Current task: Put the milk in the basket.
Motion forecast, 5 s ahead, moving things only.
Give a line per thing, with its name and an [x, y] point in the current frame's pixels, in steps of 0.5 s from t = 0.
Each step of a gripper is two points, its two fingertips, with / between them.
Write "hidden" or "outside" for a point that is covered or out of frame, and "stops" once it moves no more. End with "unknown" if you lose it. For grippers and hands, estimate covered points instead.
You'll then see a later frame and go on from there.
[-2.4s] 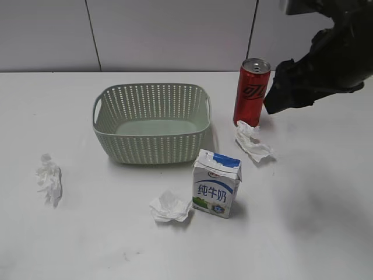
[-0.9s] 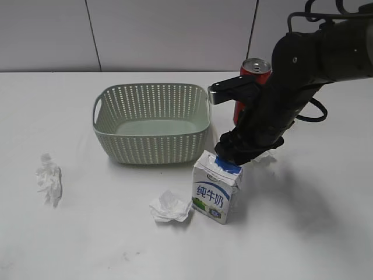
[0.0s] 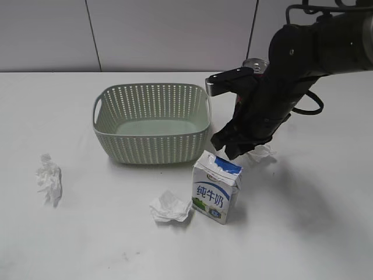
robot's right gripper: [230, 157]/[239, 153] [222, 163]/[250, 150] [228, 138]/[257, 123] [255, 90]/[289, 75] [324, 45]/[364, 29] outside outside outside outside outside outside

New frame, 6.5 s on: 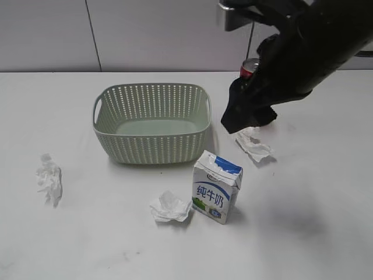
blue and white milk carton: [217, 187] [217, 187] [217, 187] [217, 187] [218, 188] [217, 181] [217, 160] [212, 118] [195, 87] [177, 109] [166, 121]
robot's right gripper: [231, 125]/[258, 104] [214, 169]/[235, 140] [207, 187]/[228, 156] [204, 200]/[222, 172] [205, 205]/[220, 183] [209, 201]/[219, 185] [207, 176]/[219, 161] [198, 118]/[211, 103] [173, 87]/[187, 72] [160, 117]/[171, 103] [158, 132]/[169, 117]

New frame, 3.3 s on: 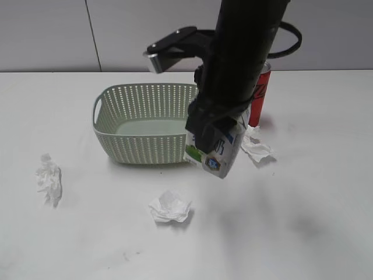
blue and white milk carton: [218, 142] [201, 80] [183, 101] [167, 121] [165, 121] stops
robot's right gripper: [204, 146]/[217, 130] [187, 85]/[201, 69] [163, 103]/[175, 89] [161, 134]/[171, 121] [154, 134]/[170, 113] [154, 87]/[173, 65] [218, 8]/outside [324, 42]/[362, 28] outside outside outside

